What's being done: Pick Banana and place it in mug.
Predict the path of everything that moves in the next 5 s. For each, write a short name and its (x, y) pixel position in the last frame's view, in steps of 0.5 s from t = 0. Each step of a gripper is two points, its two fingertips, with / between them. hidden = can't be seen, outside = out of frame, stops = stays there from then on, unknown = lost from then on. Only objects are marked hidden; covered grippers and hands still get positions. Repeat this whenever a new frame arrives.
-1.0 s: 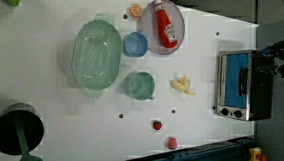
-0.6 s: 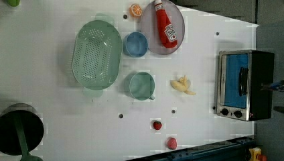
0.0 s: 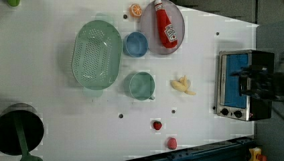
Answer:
peeled yellow toy banana: (182, 86) (182, 86) (183, 86) (187, 85) (192, 85) (212, 81) (236, 76) (203, 89) (174, 96) (159, 93) (146, 89)
black robot gripper: (230, 75)/(241, 93) (192, 87)/(204, 98) (180, 82)/(192, 90) (183, 82)/(191, 87) (185, 83)/(189, 85) (206, 78)/(208, 80) (229, 73)/(231, 75) (195, 88)/(197, 90) (166, 94)/(169, 96) (154, 92)/(156, 94) (144, 89)/(147, 91)

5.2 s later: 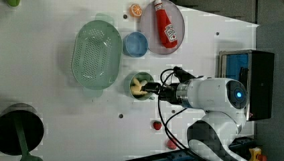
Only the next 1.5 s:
black robot gripper: (141, 88)/(143, 89) (169, 80)/(186, 92) outside outside

